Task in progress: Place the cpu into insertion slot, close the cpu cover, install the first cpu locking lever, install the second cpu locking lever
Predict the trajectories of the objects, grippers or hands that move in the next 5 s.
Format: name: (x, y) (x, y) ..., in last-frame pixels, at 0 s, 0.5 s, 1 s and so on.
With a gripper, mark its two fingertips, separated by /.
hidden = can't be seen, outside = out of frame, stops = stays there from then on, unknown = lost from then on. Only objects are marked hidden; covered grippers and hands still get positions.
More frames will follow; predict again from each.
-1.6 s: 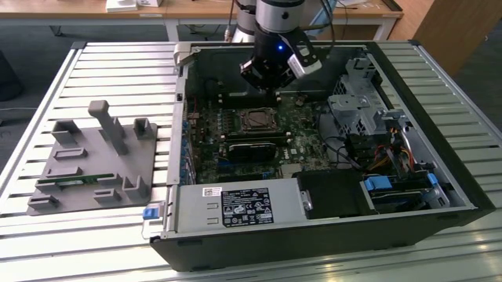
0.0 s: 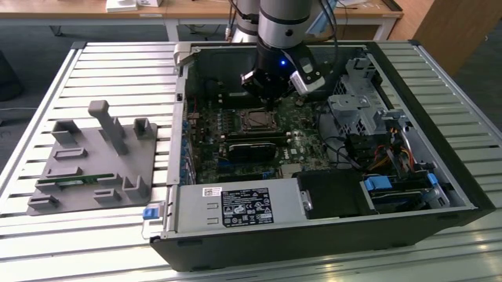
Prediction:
gripper: (268, 115)/(267, 115) (268, 116)/(267, 116) (268, 116)/(267, 116) (268, 116)/(267, 116) (269, 118)/(268, 118) (269, 121)/(268, 121) (268, 122)/(267, 122) (268, 125)/(267, 125) (267, 127)/(266, 127) (266, 129)/(265, 129) (262, 130)/(261, 130)

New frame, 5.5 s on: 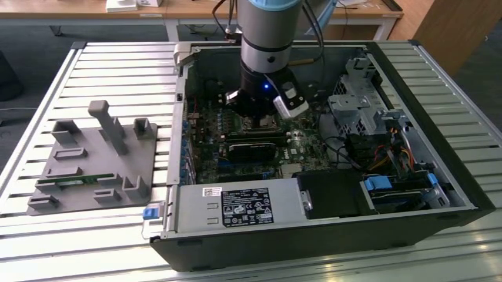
gripper: (255, 132)/(254, 132) (254, 134)/(254, 134) (253, 133)/(252, 133) (252, 134)/(251, 134) (250, 135)/(249, 135) (248, 137)/(248, 137) (248, 139)/(247, 139) (246, 139)/(246, 140) stops

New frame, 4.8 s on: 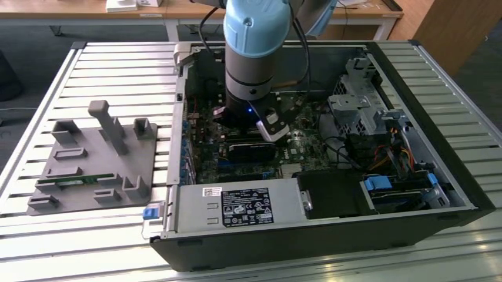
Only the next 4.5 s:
gripper: (243, 138)/(242, 138) (243, 138)/(242, 138) (242, 136)/(241, 136) (241, 137)/(240, 137) (241, 137)/(240, 137) (241, 135)/(240, 135) (241, 133)/(240, 133) (241, 130)/(240, 130) (241, 127)/(240, 127) (241, 126)/(240, 126)

